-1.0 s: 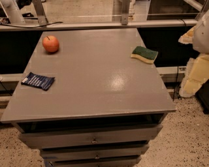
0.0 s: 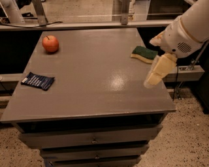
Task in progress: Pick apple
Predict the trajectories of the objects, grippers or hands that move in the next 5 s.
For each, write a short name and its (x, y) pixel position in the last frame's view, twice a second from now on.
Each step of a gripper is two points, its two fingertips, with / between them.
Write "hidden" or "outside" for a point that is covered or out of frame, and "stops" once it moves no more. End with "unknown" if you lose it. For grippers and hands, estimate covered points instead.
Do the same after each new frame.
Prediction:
robot gripper: (147, 85)/(151, 42) (119, 79)/(126, 42) (102, 78)/(113, 42) (90, 67)/(104, 35) (78, 57)/(93, 27) (66, 49)/(81, 22) (55, 48)/(71, 22) (47, 50)/(62, 25) (43, 53)/(58, 30) (45, 52)/(55, 34) (47, 50)/(55, 36)

